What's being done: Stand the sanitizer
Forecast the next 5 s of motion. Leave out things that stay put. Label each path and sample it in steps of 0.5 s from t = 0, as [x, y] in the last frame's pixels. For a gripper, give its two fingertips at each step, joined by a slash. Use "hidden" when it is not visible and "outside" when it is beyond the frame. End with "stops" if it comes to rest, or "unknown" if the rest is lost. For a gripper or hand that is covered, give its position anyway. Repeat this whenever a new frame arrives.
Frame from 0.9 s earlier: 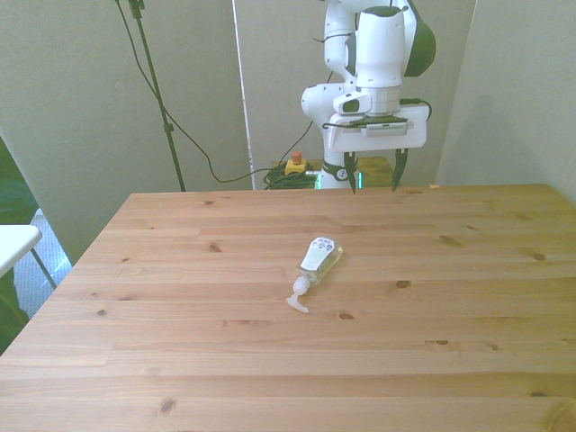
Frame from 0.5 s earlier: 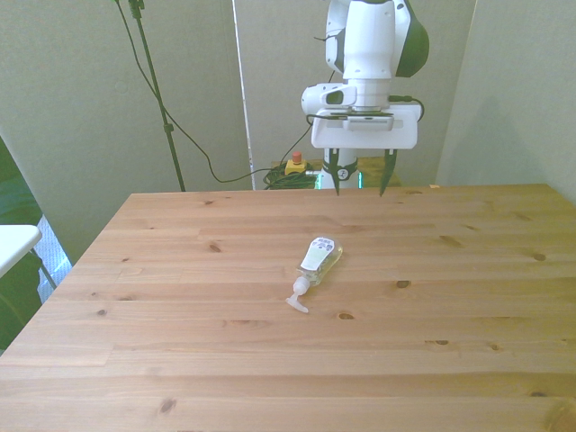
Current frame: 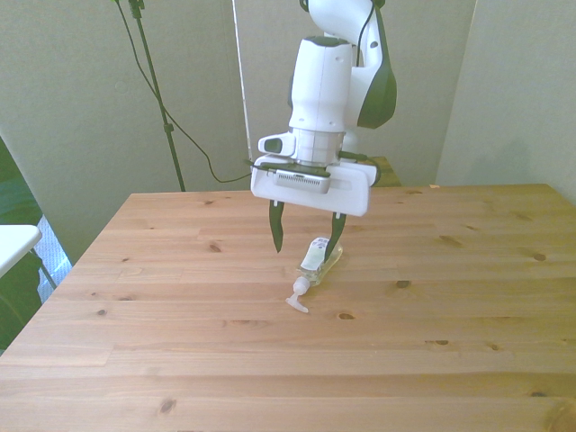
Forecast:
clear sanitizer pump bottle: [316, 269] [316, 269] [316, 269] [313, 269] [312, 269] [317, 276] [321, 282] [329, 291] [320, 294] stops
robot gripper: [279, 252]/[325, 262] [272, 271]/[316, 283] [265, 291]/[308, 304] [273, 296]/[300, 304] [282, 296]/[295, 300] [291, 277]/[303, 282] [300, 259]/[312, 264] [316, 250]/[327, 256] [306, 257]/[316, 262] [301, 254]/[319, 262] [298, 247]/[331, 262]

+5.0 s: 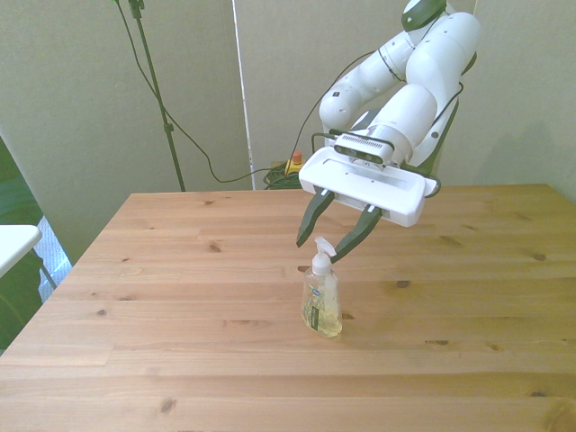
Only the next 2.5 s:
robot gripper: [298, 247]/[331, 262] [316, 246]/[367, 267] [362, 252]/[417, 267] [438, 256]/[488, 257] [465, 236]/[502, 226] [440, 218]/[475, 207]

